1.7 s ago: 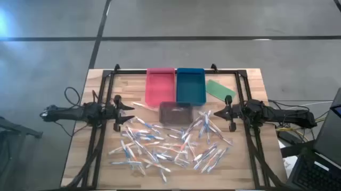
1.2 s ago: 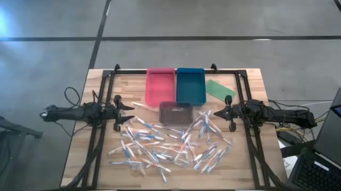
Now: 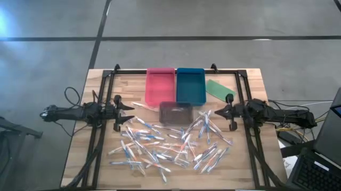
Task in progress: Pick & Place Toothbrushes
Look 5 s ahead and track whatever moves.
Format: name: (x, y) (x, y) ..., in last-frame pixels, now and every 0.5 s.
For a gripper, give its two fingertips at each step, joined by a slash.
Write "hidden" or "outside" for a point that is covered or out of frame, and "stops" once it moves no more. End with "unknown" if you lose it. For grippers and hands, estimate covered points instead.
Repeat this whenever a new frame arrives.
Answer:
robot's right gripper: (215, 112)/(215, 112) (217, 98)/(217, 98) (201, 88)/(201, 88) (200, 86)/(200, 86) (207, 93)/(208, 92) (212, 102)/(216, 97) (214, 113)/(217, 110) (214, 119)/(218, 115) (212, 122)/(215, 118) (210, 124)/(213, 121) (212, 124)/(214, 122)

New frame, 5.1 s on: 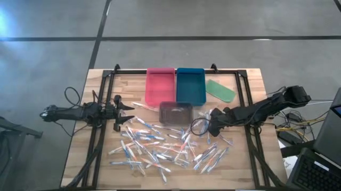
wrapped blue and white toothbrush: (210, 121) (209, 115) (207, 109) (201, 107) (198, 96) (195, 89) (192, 85) (190, 83) (192, 84) stops
wrapped blue and white toothbrush: (205, 124) (205, 120) (204, 117) (199, 125) stops
robot's right gripper: (212, 124)/(214, 122) (211, 121)/(211, 121) (209, 111)/(210, 111) (205, 109)/(205, 109) (200, 99)/(200, 99) (197, 90)/(197, 90) (193, 86)/(194, 86) (188, 85)/(189, 85) (194, 86)/(195, 85) stops

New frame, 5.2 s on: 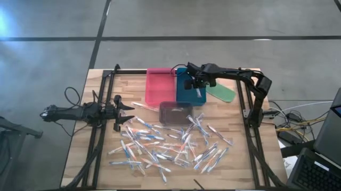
wrapped blue and white toothbrush: (196, 84) (197, 85) (199, 87) stops
robot's right gripper: (196, 86)/(197, 86) (197, 88)/(198, 88) (196, 88)/(199, 87) (192, 83)/(197, 82) (188, 78)/(190, 77) (194, 100)/(194, 100) (200, 122)/(200, 121) (198, 132)/(200, 129) (197, 132)/(200, 127) (198, 129)/(201, 124) (200, 126)/(200, 125)

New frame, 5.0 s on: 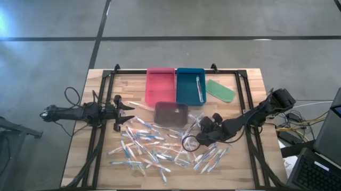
wrapped blue and white toothbrush: (199, 124) (198, 121) (184, 111) (178, 106) (176, 104) (175, 103) (175, 102) (176, 107) (177, 110) (175, 111) (174, 110)
robot's right gripper: (200, 126)/(200, 125) (200, 122)/(200, 122) (184, 110)/(184, 110) (170, 105)/(171, 105) (176, 105)/(176, 105) (180, 106)/(180, 106) (175, 104)/(175, 104) (173, 109)/(173, 108) (177, 113)/(177, 113) (174, 114)/(174, 114) (176, 112)/(176, 112)

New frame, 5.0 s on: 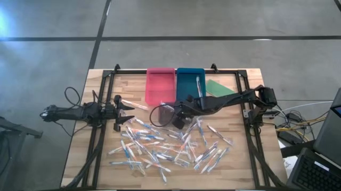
wrapped blue and white toothbrush: (174, 110) (175, 111) (175, 114) (175, 115) stops
robot's right gripper: (176, 112)/(176, 112) (177, 114)/(177, 114) (175, 116)/(175, 115) (175, 117)/(176, 114) (169, 113)/(170, 110) (178, 106)/(178, 105) (193, 103)/(193, 103) (209, 102)/(209, 102) (217, 104)/(217, 104) stops

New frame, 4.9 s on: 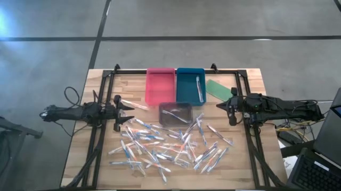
wrapped white toothbrush: (124, 114) (124, 114) (124, 114) (124, 114) (124, 114) (124, 114) hidden hidden hidden (128, 111) (140, 98)
robot's left gripper: (135, 110)/(135, 118) (133, 103)/(134, 110) (128, 100)/(127, 106) (124, 100)/(121, 105) (121, 103)/(117, 108) (125, 106)/(121, 111) (124, 108)/(121, 113) (123, 109)/(120, 112) (122, 110)/(121, 111) (117, 107)/(116, 108) (135, 101)/(134, 102)

